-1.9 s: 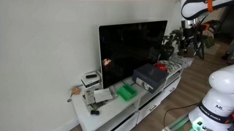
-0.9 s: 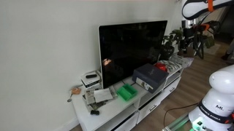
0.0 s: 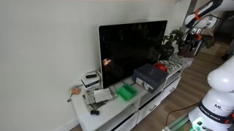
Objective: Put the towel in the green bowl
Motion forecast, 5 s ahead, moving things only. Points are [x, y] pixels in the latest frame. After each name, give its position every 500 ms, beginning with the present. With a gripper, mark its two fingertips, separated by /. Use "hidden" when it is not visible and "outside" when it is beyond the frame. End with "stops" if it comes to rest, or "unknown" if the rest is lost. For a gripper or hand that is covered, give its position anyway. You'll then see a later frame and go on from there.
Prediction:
gripper: [190, 51]/[181, 51] [191, 55]/[182, 55] [191, 56]/[182, 55] [188, 57]/[179, 56] [185, 59]/[176, 58] [181, 61]/[174, 60] [177, 62]/[170, 61] [175, 65]/[168, 63] [174, 67]/[168, 64] [172, 68]/[166, 65] [170, 69]/[166, 67]

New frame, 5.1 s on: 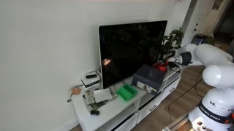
gripper: [170, 69]/[167, 67] [169, 70]/[169, 70] [170, 71]/[170, 70] [173, 71]/[173, 71] [172, 71]/[170, 71] [172, 71]/[168, 70] [173, 71]/[168, 69] [171, 70]/[167, 68] [168, 70]/[167, 70] [168, 70]/[167, 70] [174, 65]/[174, 65]

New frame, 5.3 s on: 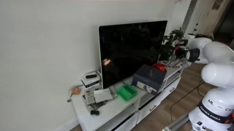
grey and white striped towel: [172, 64] [173, 60] [175, 55] [175, 52] [176, 49] [176, 45] [176, 38] [175, 36] [174, 37] [172, 36] [171, 35]
gripper: [177, 59]/[177, 59] [180, 48]/[180, 48] [182, 38]/[182, 38] [182, 38]/[182, 38] [182, 32]/[182, 32] [185, 18]/[185, 18] [186, 9]/[186, 9] [184, 9]/[184, 8] [182, 11]/[182, 11] [183, 2]/[183, 2] outside

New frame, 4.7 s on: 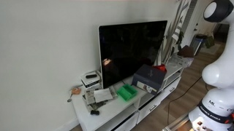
grey and white striped towel: [171, 36] [170, 35] [170, 34] [169, 36] [160, 36] [153, 37] [148, 40] [145, 42] [145, 43] [142, 45] [138, 46]

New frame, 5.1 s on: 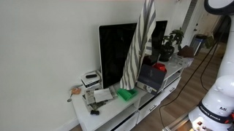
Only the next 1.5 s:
grey and white striped towel: [137, 47] [137, 64] [136, 80] [136, 92]
gripper: outside [151, 0]/outside outside outside

